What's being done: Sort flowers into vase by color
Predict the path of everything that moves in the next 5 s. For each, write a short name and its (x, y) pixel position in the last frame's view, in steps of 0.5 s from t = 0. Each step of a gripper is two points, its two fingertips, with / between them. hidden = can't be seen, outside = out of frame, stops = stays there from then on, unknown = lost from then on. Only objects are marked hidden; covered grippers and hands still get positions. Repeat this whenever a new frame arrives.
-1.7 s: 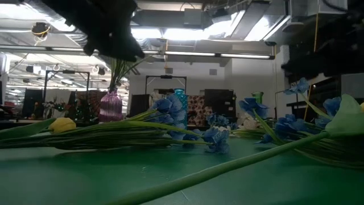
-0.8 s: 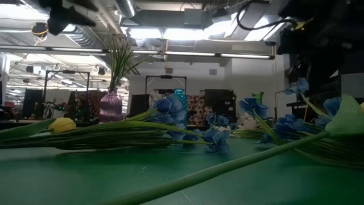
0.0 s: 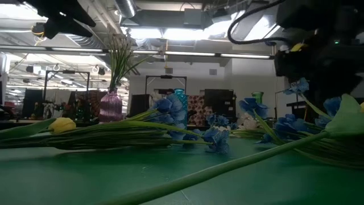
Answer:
white flower bunch: (273, 128) (263, 123) (249, 118) (226, 75) (202, 32) (182, 11) (166, 14) (156, 15) stops
robot's left gripper: (92, 36)/(95, 27) (89, 48)/(93, 39) (89, 47)/(93, 39) (89, 47)/(93, 39) (90, 47)/(93, 39) (116, 16)/(116, 5) (137, 10)/outside (144, 0)/outside outside outside outside
robot's right gripper: (321, 121)/(313, 126) (312, 147)/(309, 145) (309, 147)/(309, 147) (261, 102)/(262, 102) (205, 6)/(205, 6) outside outside outside outside outside outside

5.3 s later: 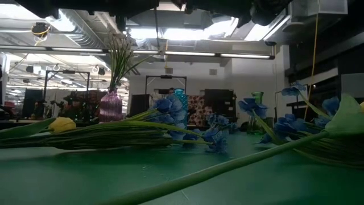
white flower bunch: (156, 16) (135, 15) (115, 16) (106, 18) (108, 17) (111, 17) (111, 20) (112, 21) (112, 23) (109, 19) (107, 15)
robot's left gripper: (158, 1)/(158, 1) (140, 1)/(140, 1) (119, 20)/(119, 19) (107, 36)/(107, 36) (111, 22)/(111, 22) (113, 31)/(113, 31) (112, 37)/(112, 37) (112, 39)/(112, 39) (113, 41)/(113, 41) (115, 48)/(115, 48) (107, 13)/(108, 13)
robot's right gripper: outside outside outside outside outside outside/(191, 1) outside/(192, 3) (195, 2)/(192, 5) (195, 2)/(192, 5) stops

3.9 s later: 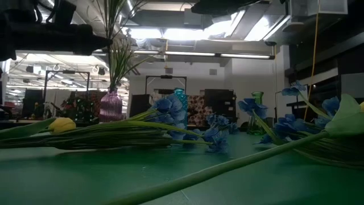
white flower bunch: (112, 24) (110, 20) (108, 16) (112, 13) (120, 10) (135, 9) (141, 9) (144, 9) stops
robot's left gripper: (113, 41)/(113, 41) (115, 47)/(115, 47) (112, 27)/(112, 27) outside outside outside outside outside outside outside outside
robot's right gripper: (195, 2)/(192, 5) (195, 2)/(192, 5) (195, 0)/(192, 4) outside outside outside outside outside outside (143, 8)/(143, 8) (145, 13)/(145, 13)

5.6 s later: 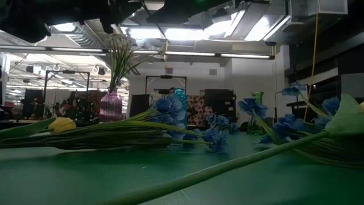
white flower bunch: (146, 10) (146, 10) (146, 9) (149, 8) (152, 8) (152, 8) (152, 8) (152, 8) (149, 8) (132, 10) (109, 12)
robot's left gripper: (142, 3)/outside (142, 6)/outside (144, 14)/(146, 1) (144, 17)/(146, 3) (151, 11)/outside (152, 5)/outside (152, 7)/outside (153, 3)/(154, 2) (152, 4)/(152, 4) (140, 14)/(140, 14) (116, 28)/(116, 28)
robot's right gripper: (149, 16)/(149, 16) (148, 16)/(148, 16) (150, 19)/(150, 19) (154, 16)/(154, 16) (156, 11)/(157, 11) (157, 15)/(157, 15) (157, 15)/(157, 15) (157, 16)/(158, 16) (162, 28)/(164, 23) (205, 17)/(205, 12) (229, 7)/(229, 3)

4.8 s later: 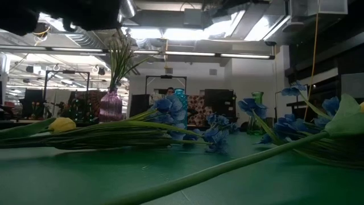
white flower bunch: (114, 11) (100, 14) (88, 18) (91, 20) (94, 19) (96, 18) (99, 15) (102, 9) hidden hidden hidden
robot's left gripper: (121, 25)/(121, 25) (109, 30)/(109, 30) (98, 42)/(98, 42) (103, 41)/(103, 41) (104, 46)/(104, 46) (104, 38)/(104, 38) (106, 27)/(106, 27) (105, 3)/(105, 3) outside outside outside
robot's right gripper: (224, 5)/(224, 1) (234, 12)/(233, 7) (236, 15)/(236, 10) stops

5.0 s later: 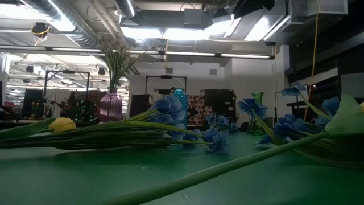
white flower bunch: hidden (118, 8) (110, 15) (110, 19) (115, 27) (118, 34) (119, 40) (118, 48) (118, 52) stops
robot's left gripper: outside (124, 25)/(124, 25) (112, 46)/(112, 46) (113, 51)/(113, 51) (117, 64)/(117, 64) (117, 74)/(117, 74) (118, 72)/(118, 72) (115, 88)/(115, 88) (116, 89)/(116, 89) (117, 86)/(120, 87) (116, 84)/(121, 86)
robot's right gripper: (236, 15)/(235, 11) (236, 15)/(235, 11) (236, 15)/(235, 11) (236, 15)/(235, 11) (237, 17)/(237, 13) (238, 17)/(237, 13) (238, 18)/(238, 14) (242, 21)/(241, 17) stops

